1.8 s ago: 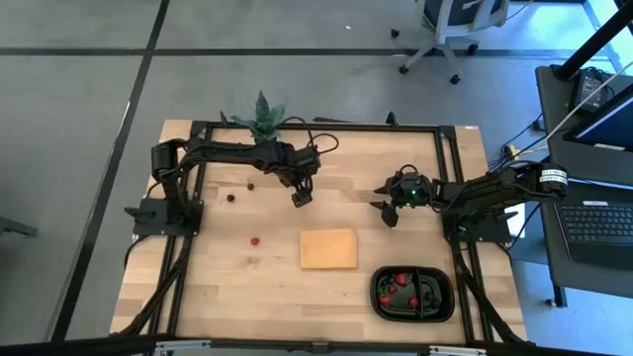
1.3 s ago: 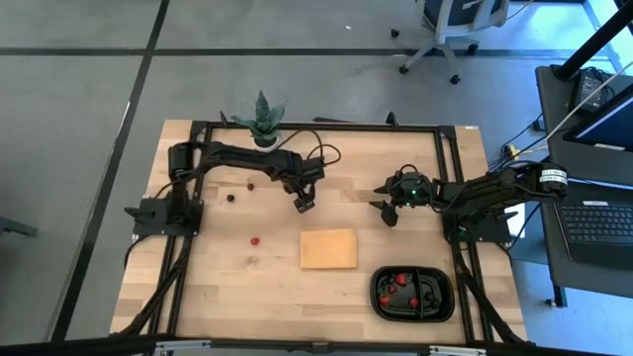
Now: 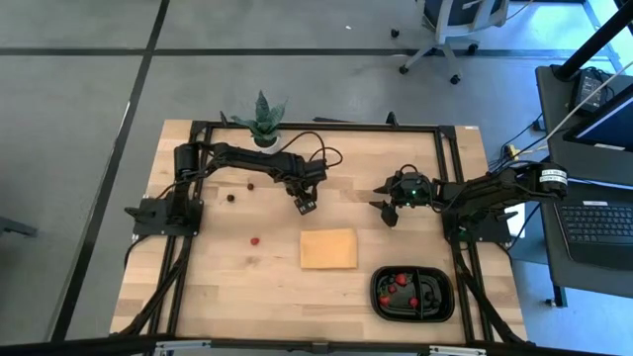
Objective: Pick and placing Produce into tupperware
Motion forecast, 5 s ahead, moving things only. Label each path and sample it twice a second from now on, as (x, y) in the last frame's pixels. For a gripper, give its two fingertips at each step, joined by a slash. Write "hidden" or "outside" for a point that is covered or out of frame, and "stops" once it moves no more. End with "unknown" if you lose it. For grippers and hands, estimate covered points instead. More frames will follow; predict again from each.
small green fruit: hidden hidden hidden hidden hidden (370, 270) (383, 279) (386, 281) stops
robot's left gripper: (299, 191)/(305, 202) (300, 193)/(304, 200) (299, 193)/(302, 200) (323, 209)/(324, 216) (352, 252)/(346, 259) (381, 275)/(375, 284) (393, 277)/(388, 287) (395, 278)/(391, 287) (395, 276)/(391, 285) (395, 282)/(391, 292) (394, 282)/(390, 291)

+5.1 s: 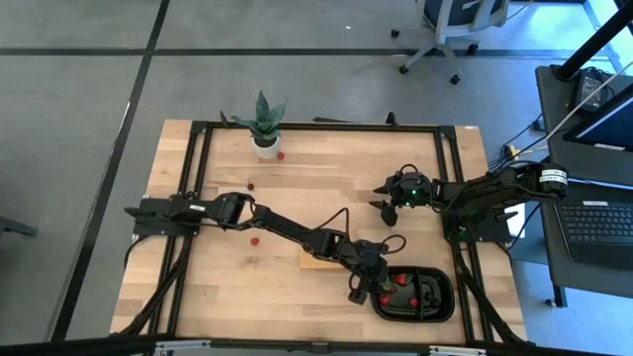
robot's left gripper: (392, 282)/(388, 291) (390, 282)/(386, 291) (390, 283)/(386, 292) (392, 283)/(388, 292) (392, 283)/(388, 292) (393, 281)/(387, 294) (388, 264)/(383, 278) (337, 208)/(337, 223) (288, 199)/(289, 214) (265, 223)/(268, 236) (256, 234)/(258, 247)

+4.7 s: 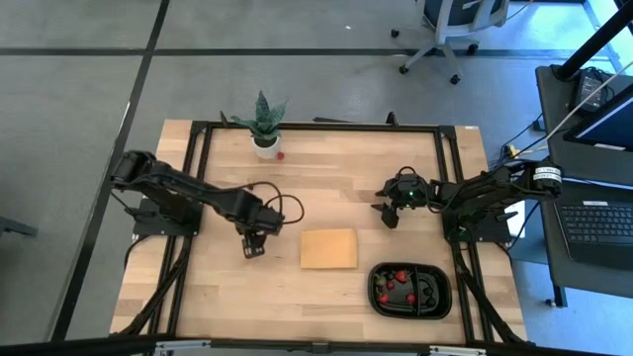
robot's left gripper: (253, 228)/(256, 240) (256, 233)/(259, 246) (255, 234)/(258, 246) (254, 235)/(257, 248) (255, 237)/(257, 246) (256, 239)/(257, 245) (279, 231)/(280, 237) (304, 211)/(304, 218) (319, 207)/(319, 215) (328, 206)/(327, 213) (328, 205)/(328, 212)
robot's right gripper: (371, 206)/(375, 195) (370, 205)/(374, 193) (370, 205)/(374, 194) (370, 204)/(373, 193) (370, 204)/(373, 193) (370, 204)/(373, 193) (361, 194)/(366, 187) (343, 197)/(342, 189) (335, 211)/(334, 200) (327, 214)/(327, 203) (320, 217)/(320, 205)

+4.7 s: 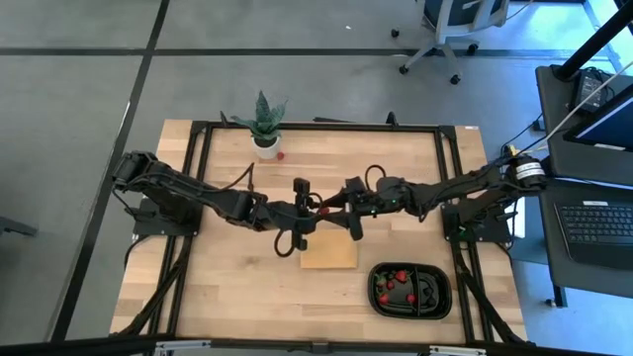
red raspberry: (324, 211) (324, 211) (324, 211) (326, 213) (331, 218) hidden (393, 286) (393, 291) (398, 290) (399, 290) (406, 283)
robot's left gripper: (328, 205)/(327, 212) (328, 205)/(328, 212) (328, 205)/(328, 212) (328, 206)/(328, 216) (321, 191)/(323, 208) (305, 184)/(310, 200) (301, 190)/(304, 205) (300, 186)/(304, 200) (300, 186)/(305, 201) (300, 186)/(305, 201) (298, 190)/(302, 205)
robot's right gripper: (321, 217)/(321, 205) (320, 216)/(320, 206) (320, 214)/(320, 208) (320, 214)/(320, 209) (324, 219)/(324, 214) (366, 242)/(368, 236) (410, 272)/(414, 267) (428, 286)/(433, 282) (426, 289)/(430, 285) (425, 288)/(432, 283) (421, 288)/(431, 279)

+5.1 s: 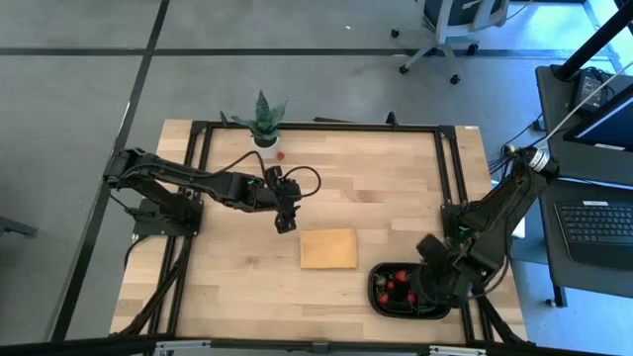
red raspberry: (408, 282) (413, 282) (419, 281) (424, 281) stops
robot's left gripper: (296, 190)/(300, 205) (288, 180)/(294, 194) (281, 179)/(287, 193) (267, 177)/(276, 188) (253, 166)/(264, 175) (247, 175)/(257, 183) (245, 183)/(256, 191) (248, 185)/(257, 191) (250, 186)/(255, 190) (260, 202)/(263, 204) (300, 226)/(300, 229)
robot's right gripper: (414, 275)/(423, 265) (389, 228)/(397, 217) (356, 200)/(360, 187) (355, 199)/(354, 188) stops

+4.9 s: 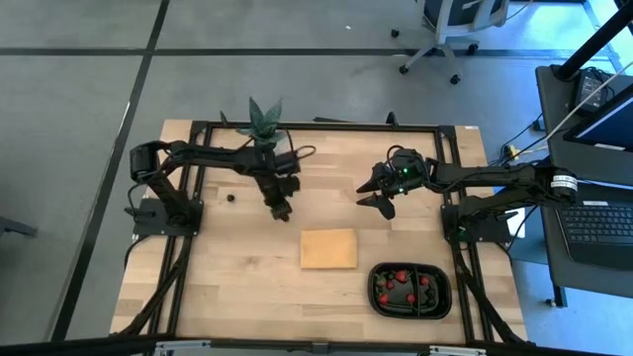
dark red grape: hidden (330, 234) (353, 246) (373, 264) (384, 272) stops
robot's left gripper: (286, 218)/(287, 221) (331, 233)/(329, 237) (349, 237)/(347, 243) (379, 267)/(377, 273) (384, 275)/(382, 280) (384, 274)/(382, 280) (382, 268)/(378, 281) (331, 217)/(331, 230) (260, 189)/(266, 201) (221, 188)/(230, 197) (230, 189)/(238, 196)

